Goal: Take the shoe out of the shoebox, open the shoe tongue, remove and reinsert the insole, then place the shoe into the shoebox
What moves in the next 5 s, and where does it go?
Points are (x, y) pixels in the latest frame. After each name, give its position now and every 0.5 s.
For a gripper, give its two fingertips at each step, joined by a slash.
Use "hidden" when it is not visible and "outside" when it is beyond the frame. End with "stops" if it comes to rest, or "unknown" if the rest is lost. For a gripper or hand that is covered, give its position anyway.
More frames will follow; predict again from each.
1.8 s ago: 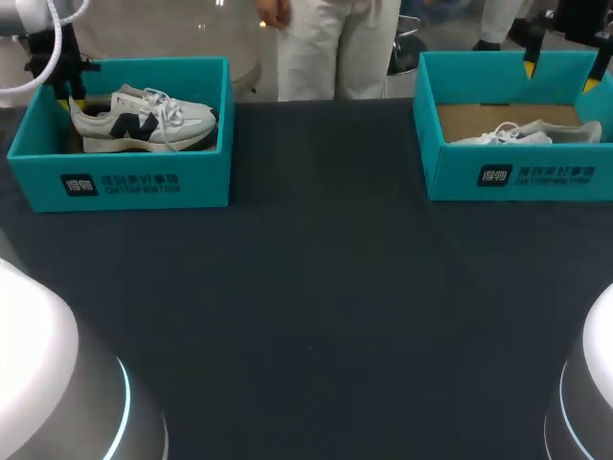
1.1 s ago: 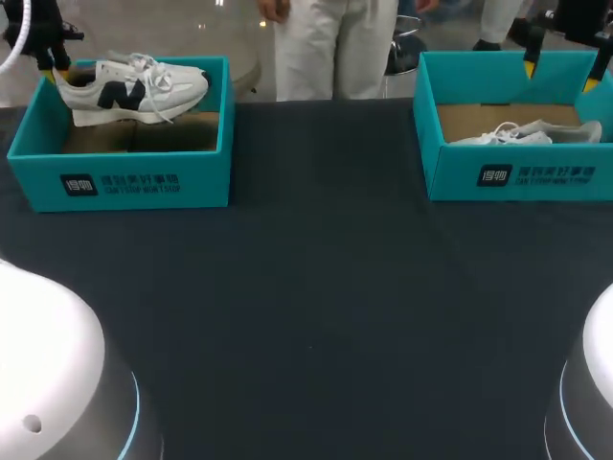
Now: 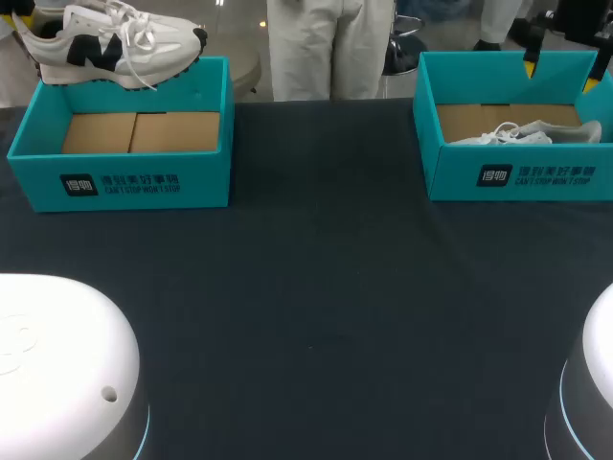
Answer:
white sneaker with black logo: (111, 47) (127, 54) (176, 88) (238, 142) (254, 164) (267, 174) (286, 183) (306, 195) (327, 219) (348, 243) (356, 266)
left gripper: (16, 30)/(28, 29) (30, 39)/(41, 38) (76, 70)/(87, 69) (137, 120)/(147, 118) (152, 135)/(162, 134) (165, 144)/(175, 143) (184, 156)/(193, 154) (202, 170)/(212, 168) (223, 196)/(234, 194) (244, 222)/(256, 220) (257, 249)/(267, 247)

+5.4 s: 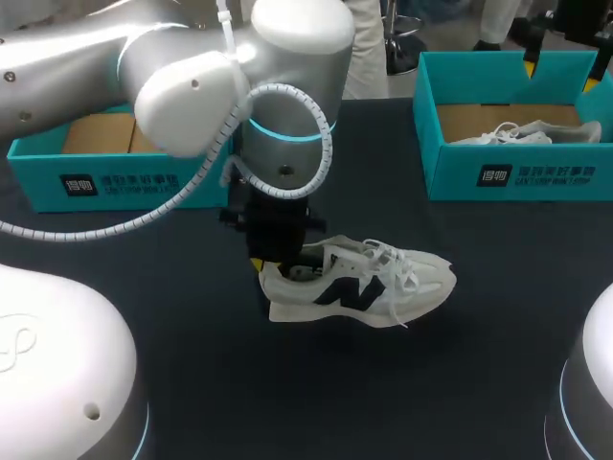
white sneaker with black logo: (355, 283) (358, 294) (361, 305) stops
left gripper: (262, 272)/(271, 270) (268, 283)/(278, 281) (275, 293)/(284, 291) (271, 292)/(292, 289) (253, 283)/(306, 278) (229, 287)/(288, 275) (204, 294)/(262, 273) (180, 304)/(232, 271) (170, 314)/(213, 270) (178, 319)/(215, 272) (187, 324)/(217, 273)

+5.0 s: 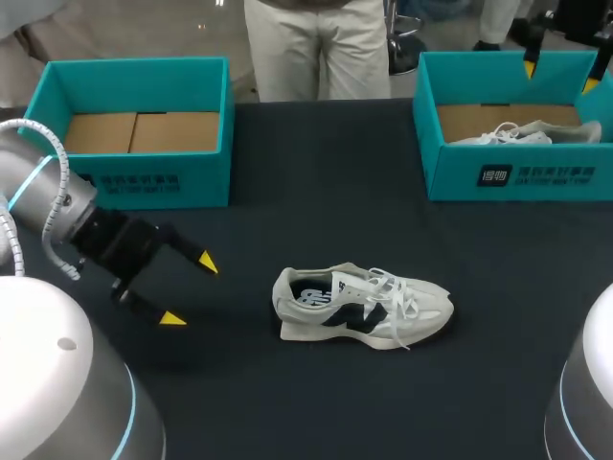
left gripper: (187, 324)/(217, 273) (183, 326)/(205, 274) (180, 327)/(193, 276) (201, 326)/(210, 274) (227, 324)/(235, 271) (255, 322)/(261, 270) (274, 323)/(278, 273) (283, 329)/(286, 279) (290, 333)/(293, 281) (293, 335)/(295, 283) (295, 335)/(296, 286)

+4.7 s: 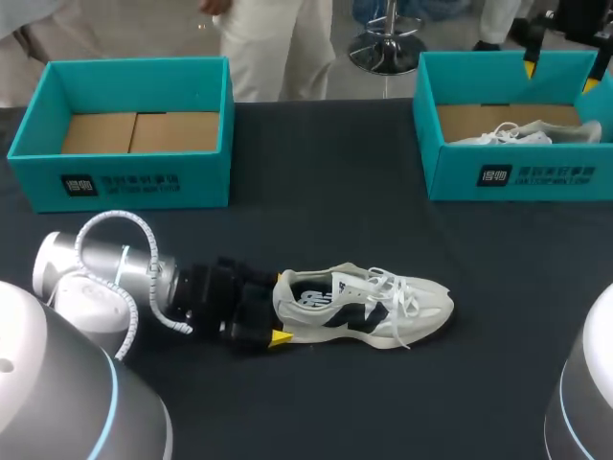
right gripper: (530, 79)/(583, 93) (530, 79)/(583, 93) (530, 79)/(583, 93) (514, 84)/(567, 100) (481, 109)/(538, 119) (460, 132)/(520, 132) (456, 137)/(515, 134) (428, 161)/(489, 156) (374, 208)/(434, 204) (360, 222)/(420, 219) (350, 238)/(409, 234)

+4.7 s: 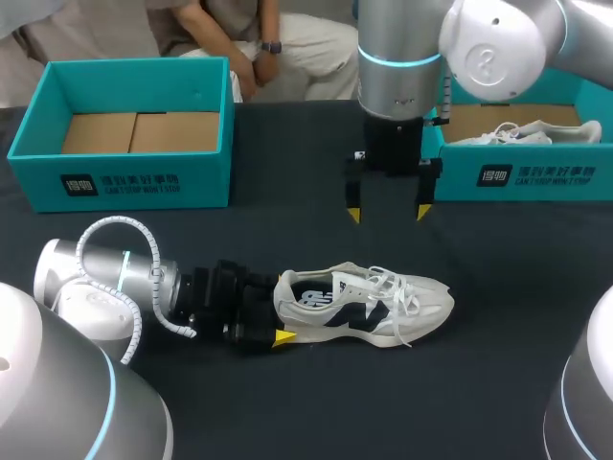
right gripper: (358, 224)/(418, 221) (344, 246)/(404, 242) (329, 268)/(390, 262) (316, 287)/(376, 278) (317, 295)/(375, 286) (319, 299)/(376, 290) (341, 288)/(380, 284) (369, 278)/(389, 276) (387, 271)/(395, 271) stops

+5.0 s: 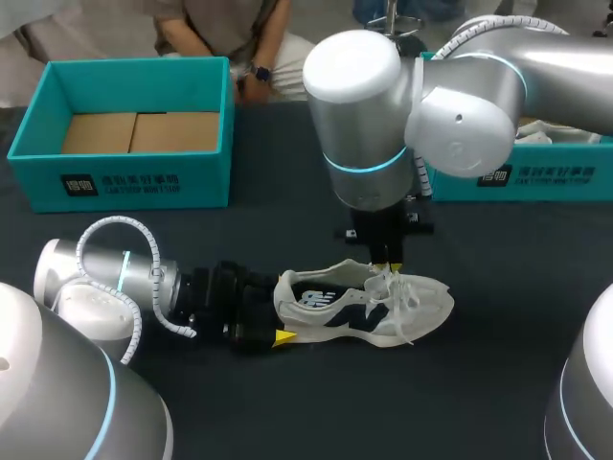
right gripper: (385, 273)/(394, 273) (408, 274)/(416, 274) (420, 273)/(437, 275) (394, 257)/(441, 257) (360, 240)/(417, 218) (356, 247)/(394, 204) (347, 263)/(359, 210) (353, 265)/(340, 212) (351, 270)/(340, 225) (345, 277)/(343, 241) (345, 279)/(349, 260)

